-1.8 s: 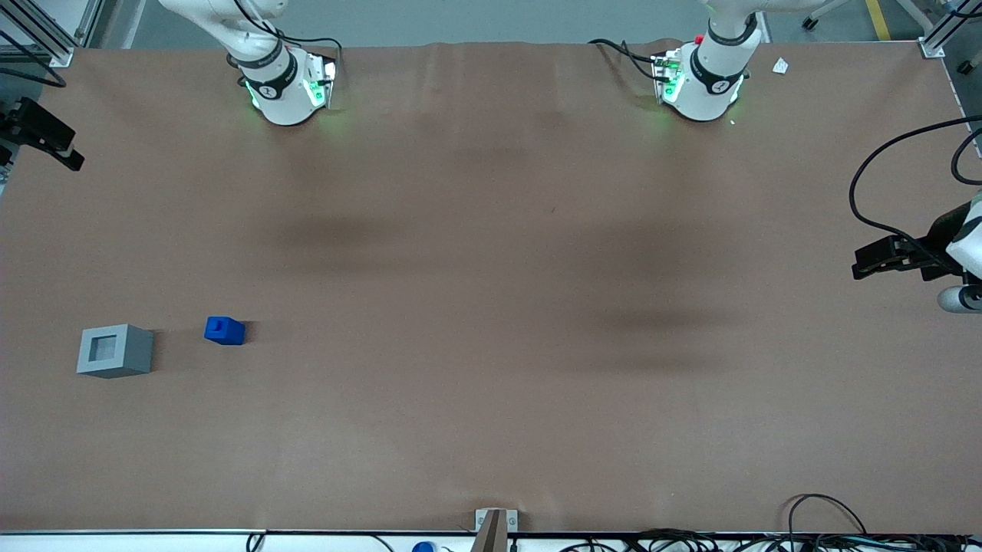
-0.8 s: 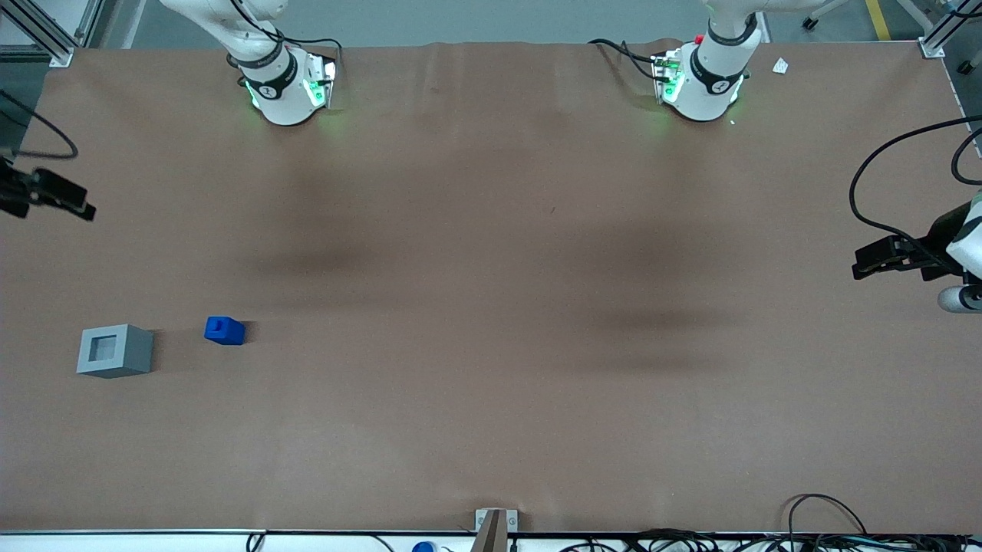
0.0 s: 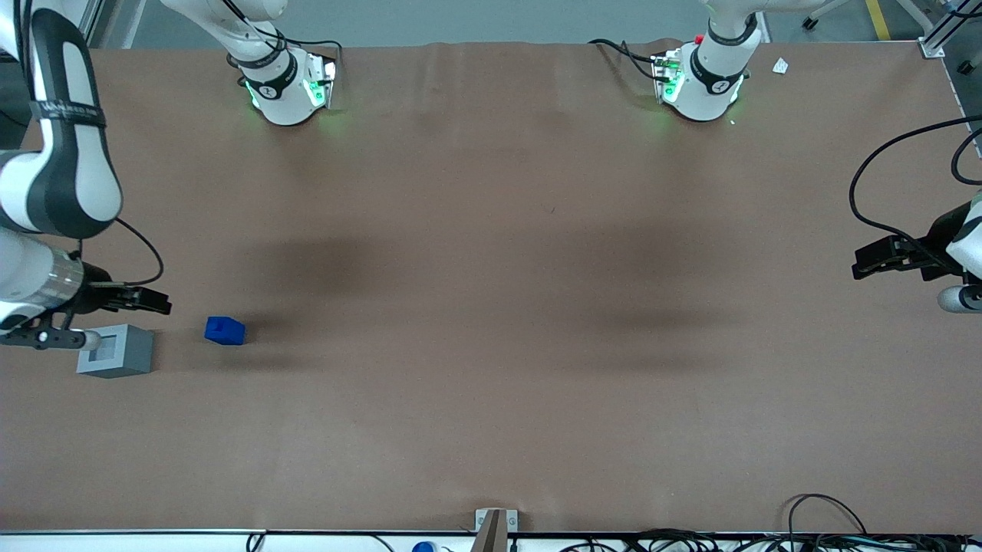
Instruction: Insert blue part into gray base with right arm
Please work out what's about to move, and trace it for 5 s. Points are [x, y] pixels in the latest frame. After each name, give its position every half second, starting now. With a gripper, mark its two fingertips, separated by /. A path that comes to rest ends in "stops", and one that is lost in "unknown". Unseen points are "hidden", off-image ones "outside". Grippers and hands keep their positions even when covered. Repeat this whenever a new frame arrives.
blue part: [226, 330] [226, 330] [226, 330] [226, 330] [226, 330] [226, 331] [223, 333] [120, 331] [99, 328] [91, 335] [91, 343]
gripper: [121, 307]/[168, 309] [175, 318]/[217, 318] [201, 328]/[241, 328] [197, 330]/[233, 331] [202, 330]/[235, 331] [210, 331]/[237, 332] [211, 334]/[232, 334] [106, 333]/[131, 331] [75, 327]/[99, 325] [84, 341]/[108, 336] [72, 344]/[96, 342]

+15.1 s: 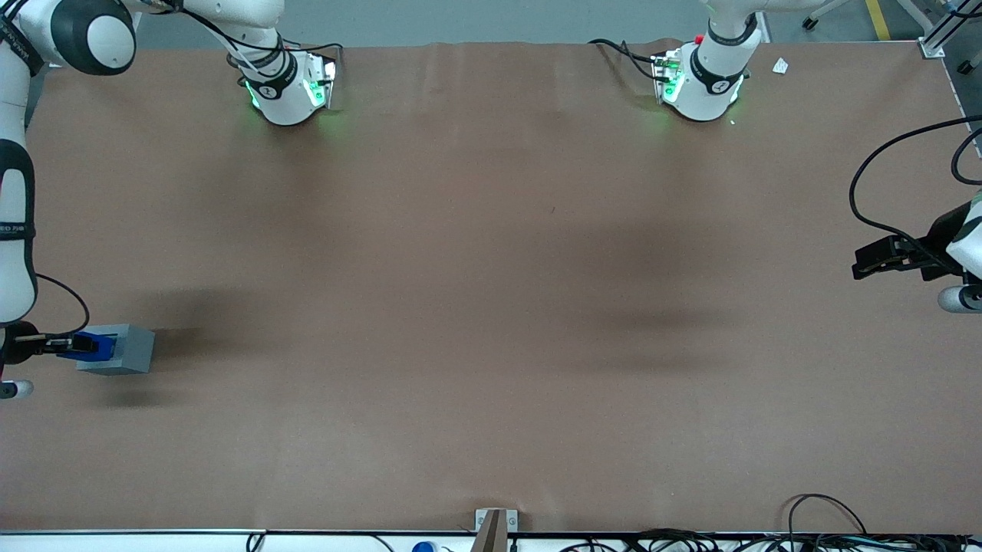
gripper: [74, 349]/[97, 347] [77, 346]/[100, 345] [79, 344]/[101, 343] [78, 351]/[101, 350] [77, 351]/[104, 350] [52, 355]/[97, 354] [9, 341]/[65, 337] [32, 305]/[92, 299] [45, 247]/[104, 246] [23, 204]/[88, 204] [5, 169]/[73, 169]

